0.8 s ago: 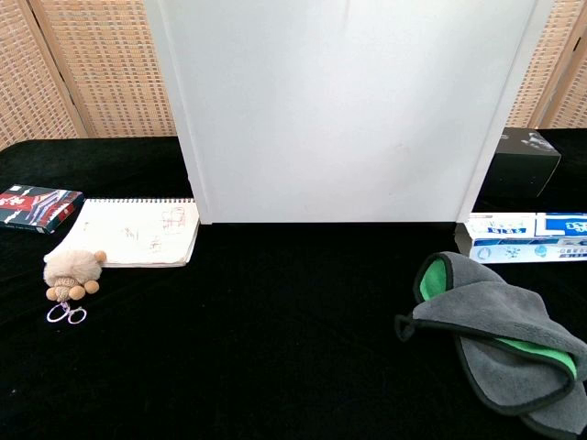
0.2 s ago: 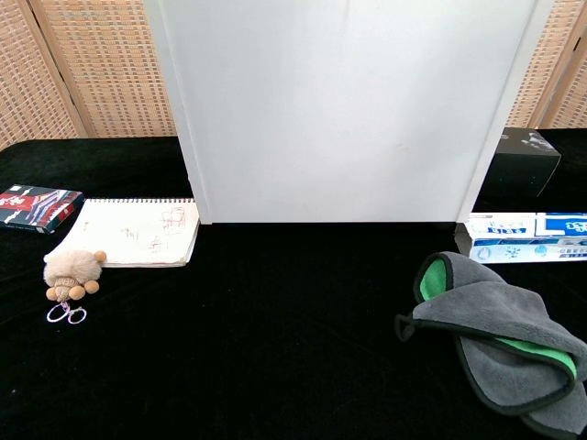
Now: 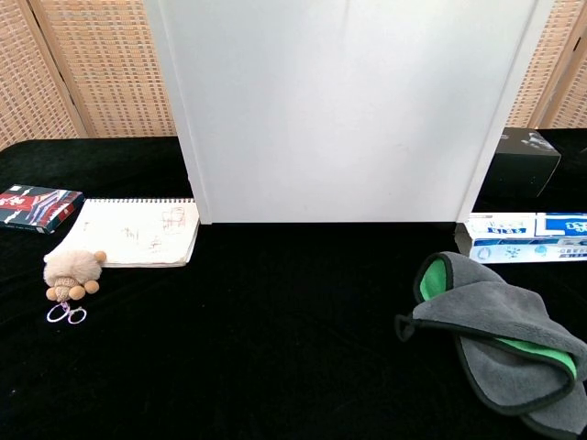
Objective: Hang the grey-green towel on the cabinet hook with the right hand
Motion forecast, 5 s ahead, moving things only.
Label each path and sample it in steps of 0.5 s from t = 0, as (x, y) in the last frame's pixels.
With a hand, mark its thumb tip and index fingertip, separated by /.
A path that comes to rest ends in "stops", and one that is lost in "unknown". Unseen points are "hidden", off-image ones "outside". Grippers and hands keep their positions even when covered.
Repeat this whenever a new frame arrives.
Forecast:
grey-green towel: (504, 341) (504, 341) (504, 341) (504, 341) (510, 338) (508, 324) (499, 296) (471, 206) (441, 166) (412, 162) (404, 154)
right robot hand: outside (561, 322)/(476, 237) (511, 343)/(436, 274) (494, 355)/(421, 291) (504, 335)/(448, 290) (488, 283)/(448, 250) (472, 218)/(446, 193) (457, 110)/(440, 76) (439, 59)/(434, 23) (416, 37)/(417, 7) (400, 22)/(403, 0)

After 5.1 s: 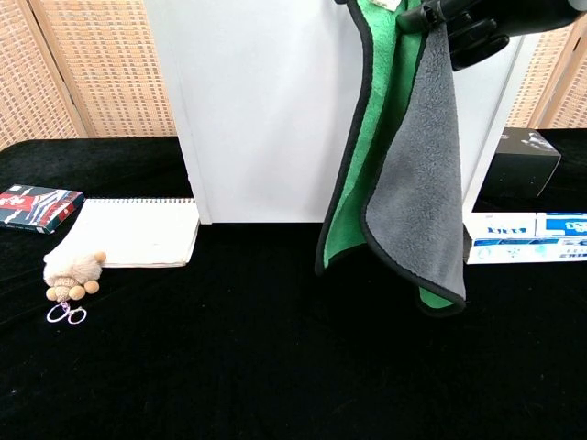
grey-green towel: (405, 152) (403, 142) (419, 148) (416, 150) (421, 152) (420, 153) (412, 143) (402, 162) (388, 177) (380, 174) (380, 174)
right robot hand: (398, 21)/(401, 0) (406, 2)/(409, 0) (418, 11)/(421, 0) (418, 16)/(420, 0) (425, 21)/(427, 0) (424, 26)/(426, 0) (416, 26)/(420, 3) (417, 58)/(419, 20) (466, 81)/(442, 49) (543, 136)/(497, 89) outside

